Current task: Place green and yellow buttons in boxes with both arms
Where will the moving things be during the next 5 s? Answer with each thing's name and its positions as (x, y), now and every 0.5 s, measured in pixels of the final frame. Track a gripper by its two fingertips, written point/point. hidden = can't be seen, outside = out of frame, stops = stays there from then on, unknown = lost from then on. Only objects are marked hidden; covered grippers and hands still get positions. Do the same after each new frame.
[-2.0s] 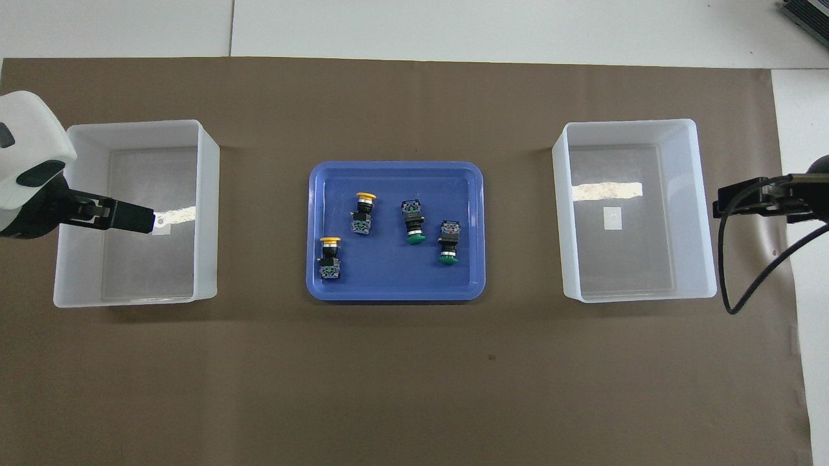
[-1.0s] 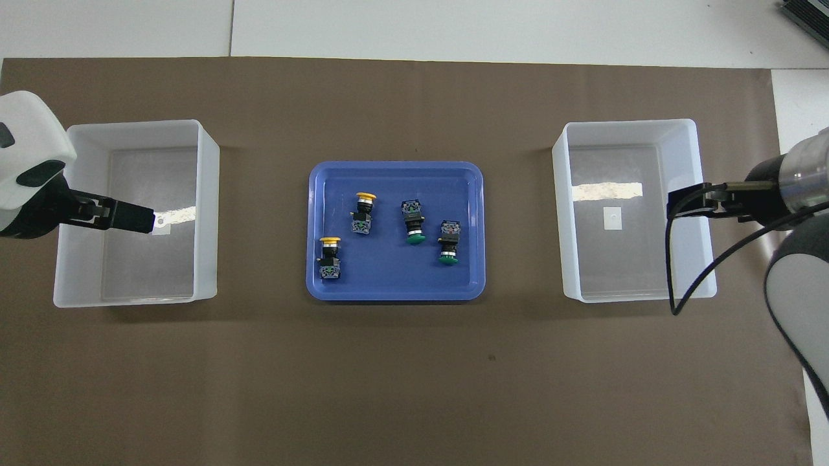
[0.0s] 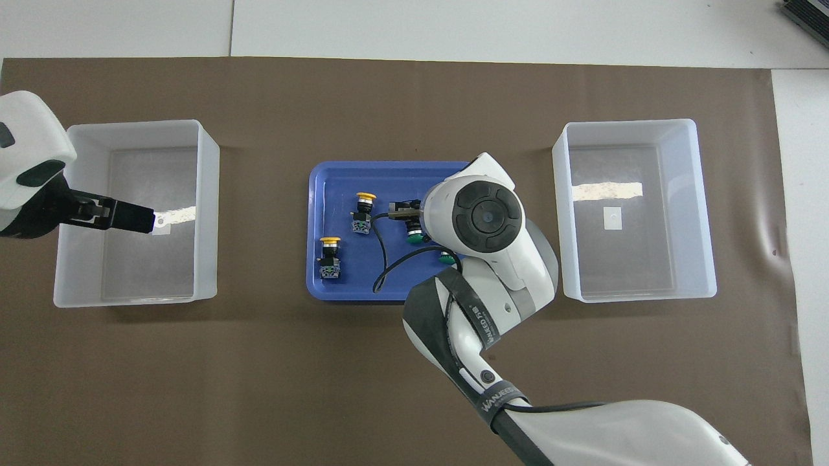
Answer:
green push button: (413, 220) hidden hidden hidden (588, 159) (640, 183) (622, 190) (618, 192) (618, 192) hidden (618, 192)
robot's left gripper: (145, 221)/(74, 210) (145, 221)/(74, 210) (145, 221)/(74, 210) (145, 221)/(74, 210) (145, 221)/(74, 210) (145, 221)/(74, 210) (145, 220)/(74, 210) (132, 209)/(57, 200) (139, 213)/(66, 204) stops
robot's right gripper: (455, 212)/(406, 211) (434, 216)/(392, 227) (422, 216)/(404, 222) (454, 194)/(434, 197) (616, 152)/(594, 157) (648, 178)/(629, 184) (632, 186)/(614, 191) (652, 170)/(607, 181) (634, 156)/(581, 160) (515, 198)/(463, 195) (468, 239)/(423, 239)

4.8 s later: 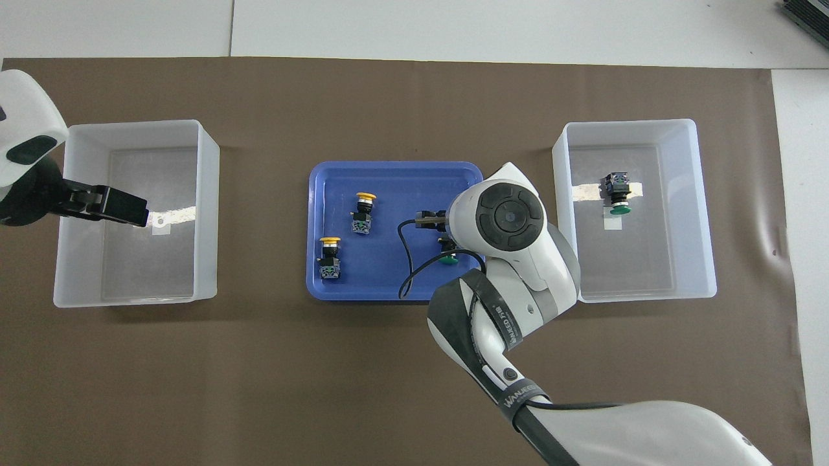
green push button: (448, 242) hidden hidden hidden (599, 173) (639, 203) (617, 231) stops
yellow push button: (363, 214) (363, 214) (363, 214) (363, 214) (363, 214) (363, 214) (363, 214) (363, 214) hidden (258, 159) (179, 156)
robot's left gripper: (139, 216)/(67, 208) (138, 216)/(66, 208) (139, 216)/(67, 208) (140, 216)/(68, 208) (160, 204)/(90, 194) (266, 210)/(208, 198) (346, 208)/(297, 199) (380, 215)/(336, 207) (376, 219)/(354, 216) (307, 180)/(284, 181) (181, 154)/(157, 160)
robot's right gripper: (481, 223)/(434, 221) (469, 244)/(425, 245) (450, 244)/(434, 242) (504, 198)/(486, 196) (623, 169)/(605, 172) (646, 217)/(630, 220) (629, 234)/(610, 237) (653, 211)/(607, 214) (693, 187)/(638, 189) (784, 200)/(716, 200) (786, 207)/(718, 205)

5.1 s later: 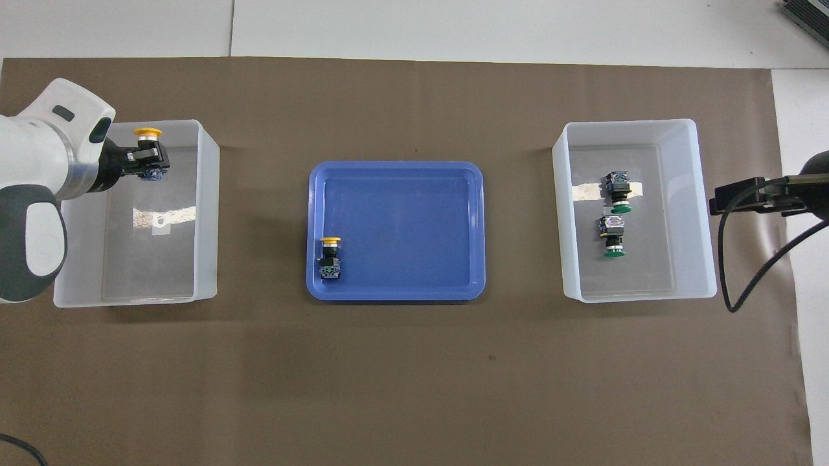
yellow push button: (149, 154) (136, 175) (171, 172) (180, 170) hidden (180, 170) stops
robot's left gripper: (163, 158)/(138, 164) (143, 181)/(121, 185) (180, 179)/(159, 180) (180, 162)/(141, 164) (197, 161)/(143, 160) (302, 205)/(251, 204) (345, 246)/(297, 246) (362, 264)/(316, 266) (365, 270)/(322, 271) (348, 255)/(328, 255) (283, 200)/(261, 204)

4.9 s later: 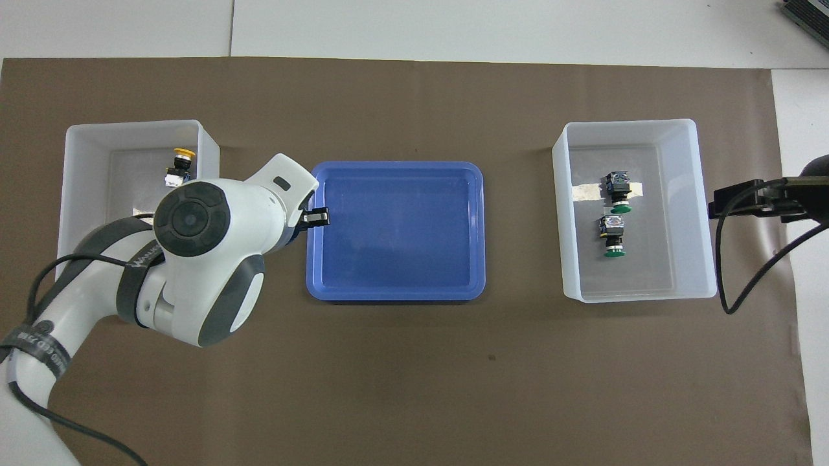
yellow push button: hidden (135, 154) (122, 159) (125, 165) (146, 166) (153, 165) stops
robot's left gripper: (310, 217)/(288, 220) (206, 174)/(182, 176) (118, 177)/(93, 172) (139, 185)/(117, 179) (157, 182)/(137, 177) (161, 171)/(115, 160) (151, 165)/(95, 159) (174, 201)/(110, 200) (133, 166)/(60, 161) (123, 209)/(47, 204) (113, 216)/(37, 204)

